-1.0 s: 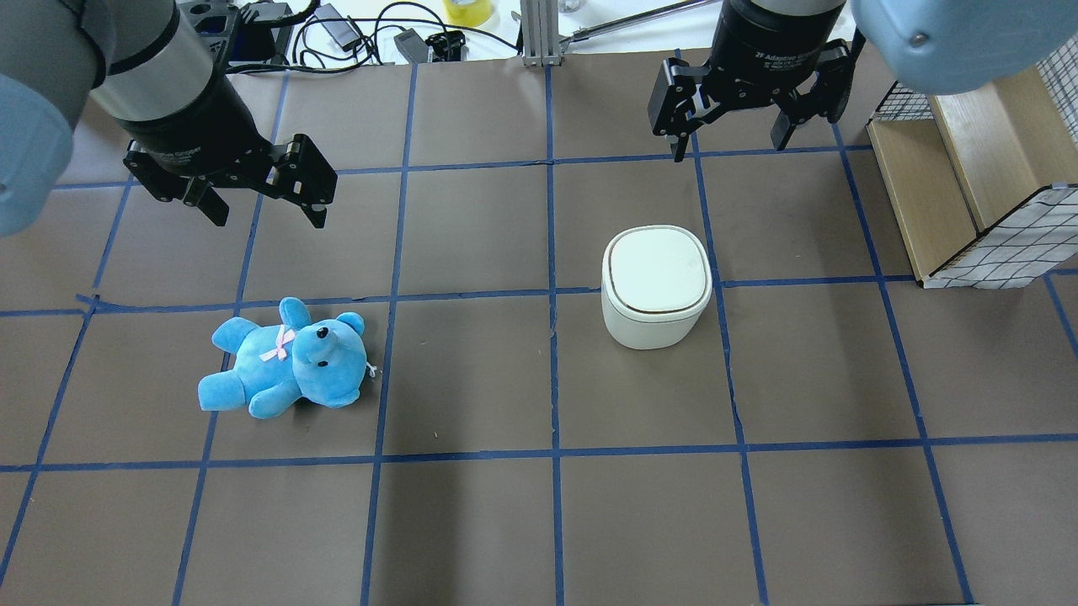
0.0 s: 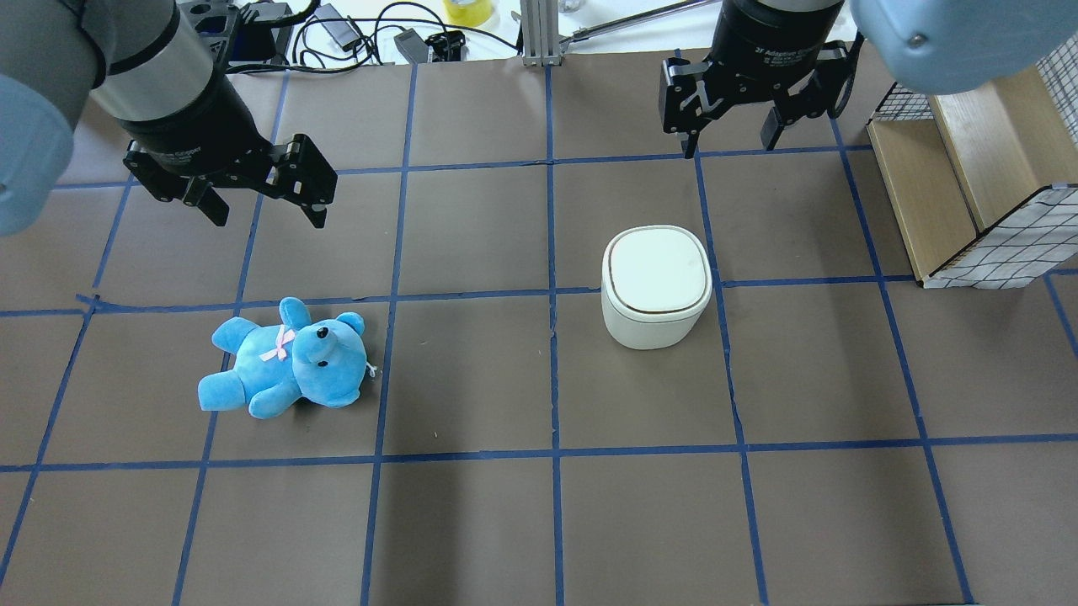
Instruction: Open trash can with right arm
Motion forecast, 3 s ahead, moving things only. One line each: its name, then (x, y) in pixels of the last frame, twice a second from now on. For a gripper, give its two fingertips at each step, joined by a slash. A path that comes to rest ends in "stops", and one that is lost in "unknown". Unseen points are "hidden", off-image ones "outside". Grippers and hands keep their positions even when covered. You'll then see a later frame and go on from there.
white trash can lid: (657, 269) (657, 269) (657, 269) (657, 269) (658, 273) (648, 263) (638, 253)
robot's right gripper: (685, 150)/(770, 142) (715, 162)/(724, 161) (694, 219)/(694, 219) (671, 259)/(671, 259) (671, 269)/(671, 269) (673, 246)/(677, 246) (670, 182)/(733, 177)

